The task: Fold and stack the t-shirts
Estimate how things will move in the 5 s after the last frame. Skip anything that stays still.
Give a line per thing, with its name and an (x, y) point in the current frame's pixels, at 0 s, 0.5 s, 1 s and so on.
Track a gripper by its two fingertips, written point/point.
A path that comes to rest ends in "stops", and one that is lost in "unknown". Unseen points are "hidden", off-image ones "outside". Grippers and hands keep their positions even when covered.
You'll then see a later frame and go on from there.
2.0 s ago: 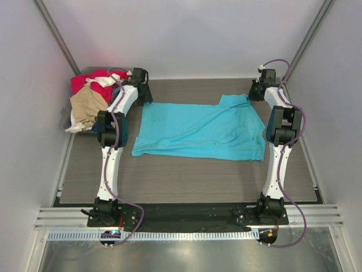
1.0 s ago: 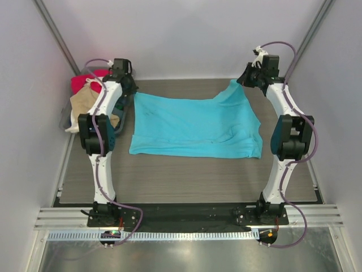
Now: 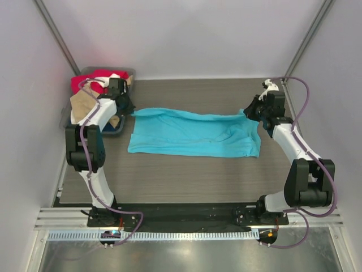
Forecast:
turquoise t-shirt: (196, 134) (196, 136) (195, 136) (193, 133) (195, 138) (196, 142) (196, 142) (196, 142) (196, 142) (196, 142) (195, 137)
robot's left gripper: (133, 112)/(133, 112) (130, 123)/(133, 121) (136, 110)/(144, 107) (150, 129)/(156, 127) (172, 164)/(178, 162) (191, 187)/(196, 185) (175, 156)/(190, 156) (156, 183)/(169, 181) (159, 196)/(169, 194) (168, 196)/(176, 193) (179, 196)/(179, 196)
robot's right gripper: (246, 111)/(246, 111) (253, 127)/(254, 128) (234, 133)/(245, 141) (228, 128)/(238, 137) (208, 97)/(217, 102) (191, 96)/(201, 100) (190, 94)/(203, 98) (215, 123)/(232, 129) (222, 185)/(238, 193) (215, 190)/(223, 193) (218, 195)/(218, 195)

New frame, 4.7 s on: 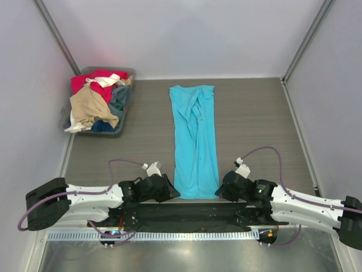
turquoise t-shirt: (196, 142) (195, 134) (195, 126) (195, 123) (195, 121) (195, 121) (195, 121) (195, 121) (194, 125) (193, 130) (191, 135)
robot's left gripper: (175, 195)/(179, 194) (183, 189)/(183, 189) (172, 149)/(172, 149) (176, 130)/(176, 130) (170, 121)/(179, 119) (167, 153)/(177, 150) (171, 160)/(180, 157) (179, 153)/(179, 153) (179, 155)/(179, 155) (175, 159)/(175, 159) (169, 136)/(169, 136)
robot's right gripper: (217, 194)/(217, 194) (220, 189)/(220, 189) (219, 144)/(219, 144) (215, 127)/(216, 127) (209, 112)/(222, 116) (214, 146)/(228, 151) (212, 154)/(224, 159) (214, 151)/(216, 152) (222, 155)/(222, 155) (226, 149)/(226, 149) (219, 133)/(219, 133)

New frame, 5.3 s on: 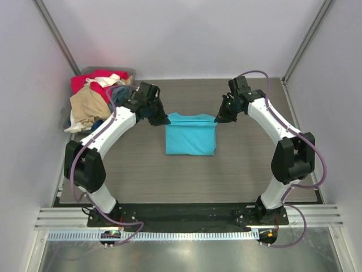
turquoise t-shirt: (191, 134) (190, 132) (190, 132) (190, 132) (191, 132) (192, 133) (192, 133) (206, 127) (239, 114) (268, 98) (270, 94)
robot's left gripper: (169, 122)/(169, 122) (168, 115)/(170, 114) (156, 104)/(171, 96) (144, 136)/(162, 130) (134, 149)/(152, 143) (126, 154)/(145, 150) stops
robot's right gripper: (217, 122)/(217, 122) (211, 114)/(215, 116) (214, 110)/(227, 116) (204, 112)/(204, 112) (206, 121)/(206, 121) (207, 109)/(216, 113) (211, 129)/(221, 132) (214, 128)/(214, 128) (256, 110)/(256, 110) (284, 95)/(284, 95) (285, 84)/(289, 84)

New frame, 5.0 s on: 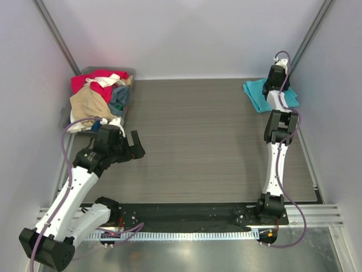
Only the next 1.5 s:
robot's left gripper: (125, 156)/(144, 151) (123, 154)/(142, 150) (121, 153)/(140, 149) (117, 152)/(136, 147)
robot's right gripper: (285, 84)/(289, 84) (286, 77)/(303, 82) (245, 86)/(264, 94) (235, 121)/(251, 127)

